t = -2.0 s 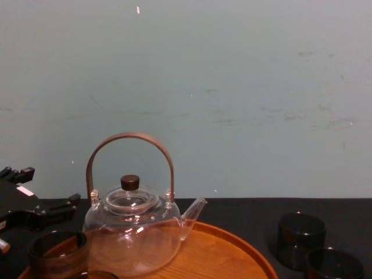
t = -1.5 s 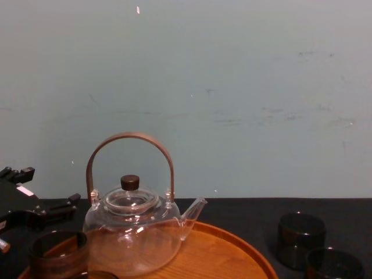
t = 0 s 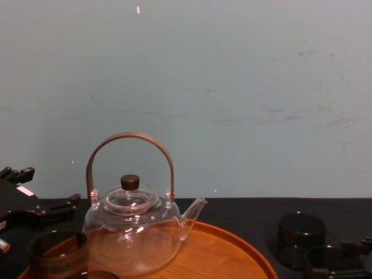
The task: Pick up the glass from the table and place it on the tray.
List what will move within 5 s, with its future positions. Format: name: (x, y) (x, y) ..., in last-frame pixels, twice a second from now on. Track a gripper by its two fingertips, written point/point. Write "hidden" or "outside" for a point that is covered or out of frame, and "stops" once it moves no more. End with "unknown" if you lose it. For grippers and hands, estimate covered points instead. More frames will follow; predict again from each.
smoky glass cup: (334, 275) (334, 275) (334, 275) (334, 274) (334, 271) (336, 253) (330, 241) (299, 242) (252, 250) (220, 266) (204, 278)
right gripper: (316, 276)/(344, 249) (314, 278)/(342, 255) (317, 278)/(344, 256) (317, 278)/(344, 256) (318, 275)/(344, 252) (322, 255)/(347, 231) (317, 241)/(339, 214) (287, 245)/(307, 213) (241, 261)/(260, 222) (210, 273)/(228, 242) (196, 278)/(212, 266)

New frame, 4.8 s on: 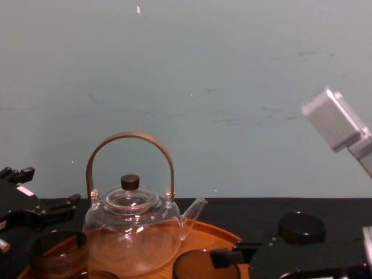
right gripper: (198, 278)/(214, 259) (195, 278)/(211, 273) (195, 278)/(212, 278) (196, 278)/(213, 278) (194, 278)/(215, 278) (193, 278)/(216, 278) (204, 278)/(228, 278) (241, 278)/(267, 278) (281, 278)/(310, 259) (314, 259)/(343, 234) (320, 254)/(351, 231)

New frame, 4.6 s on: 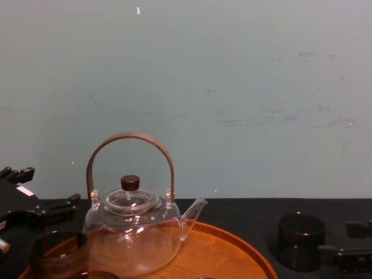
smoky glass cup: (301, 241) (301, 241) (301, 241) (301, 241) (301, 241) (301, 240) (300, 240) (300, 240) (300, 240) (301, 231) (300, 215)
right gripper: (321, 255)/(349, 229) (320, 253)/(352, 232) (317, 251)/(350, 234) (303, 246)/(336, 231) (293, 241)/(323, 229) (286, 241)/(315, 229) (281, 243)/(308, 231) (279, 244)/(304, 232) (281, 244)/(303, 232) (282, 235)/(306, 222) (280, 219)/(307, 204)

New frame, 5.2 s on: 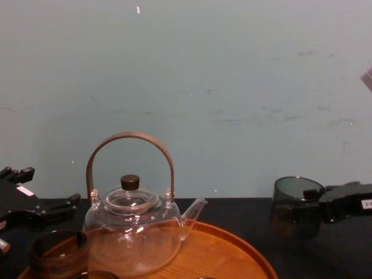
smoky glass cup: (297, 208) (264, 212) (232, 223) (228, 234) (224, 246) (221, 256) stops
right gripper: (278, 213)/(306, 196) (247, 220)/(271, 197) (216, 233)/(237, 207) (212, 245)/(234, 219) (208, 257)/(231, 231) (205, 267)/(228, 241) (205, 268)/(228, 242) (206, 272)/(230, 245) (210, 269)/(233, 242) (220, 263)/(243, 235) (255, 247)/(278, 220)

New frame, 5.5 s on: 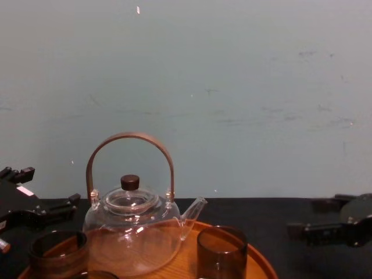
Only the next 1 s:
right gripper: (290, 231)/(314, 205) (314, 195)/(351, 178) (327, 208)/(367, 193)

